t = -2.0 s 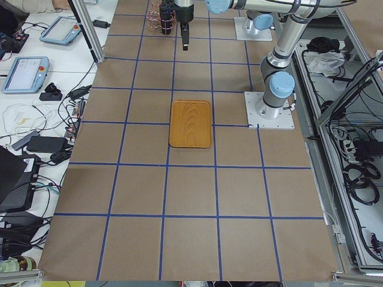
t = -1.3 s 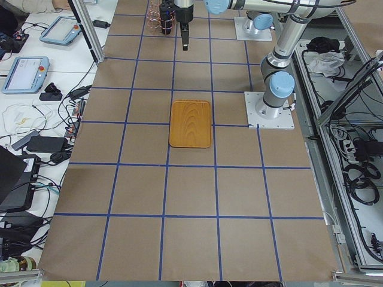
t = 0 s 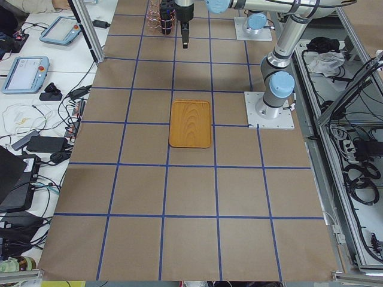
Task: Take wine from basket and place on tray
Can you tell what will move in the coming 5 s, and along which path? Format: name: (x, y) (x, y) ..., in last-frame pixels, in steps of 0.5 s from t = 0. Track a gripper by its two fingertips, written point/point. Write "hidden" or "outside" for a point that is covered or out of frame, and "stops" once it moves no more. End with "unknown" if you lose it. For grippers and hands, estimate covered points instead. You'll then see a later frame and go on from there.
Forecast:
dark wine bottle: hidden hidden hidden hidden hidden hidden (192, 41) (190, 46) (187, 54) (184, 60) (184, 60)
robot's right gripper: outside outside outside outside outside outside (192, 7)/(194, 4) (188, 35)/(191, 32) (187, 42)/(189, 39) (181, 43)/(186, 38) (173, 21)/(179, 14)

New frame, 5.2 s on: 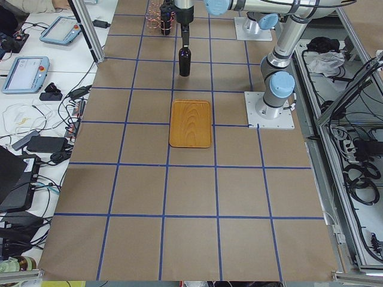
dark wine bottle: (184, 60) (184, 60) (184, 60) (184, 60) (184, 60) (184, 60) (184, 60) (184, 60) (180, 62) (178, 71) (182, 93)
robot's left gripper: (186, 51)/(185, 40) (181, 42)/(182, 30) (178, 38)/(180, 27) (181, 46)/(184, 36) (182, 49)/(184, 40) (182, 49)/(184, 43) (183, 49)/(185, 44) (184, 49)/(185, 45) (181, 46)/(182, 43) (175, 56)/(176, 52) (179, 80)/(180, 76)
robot's right gripper: (173, 5)/outside outside outside stops

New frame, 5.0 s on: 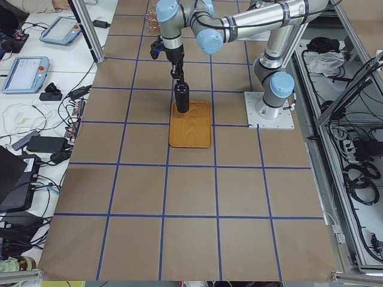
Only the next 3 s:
dark wine bottle: (182, 95) (185, 103) (189, 110) (191, 111) stops
robot's left gripper: (179, 82)/(181, 78) (186, 96)/(187, 91) (186, 100)/(187, 95) (185, 101)/(186, 92) (180, 91)/(182, 78) (177, 58)/(178, 46) (182, 41)/(183, 29)

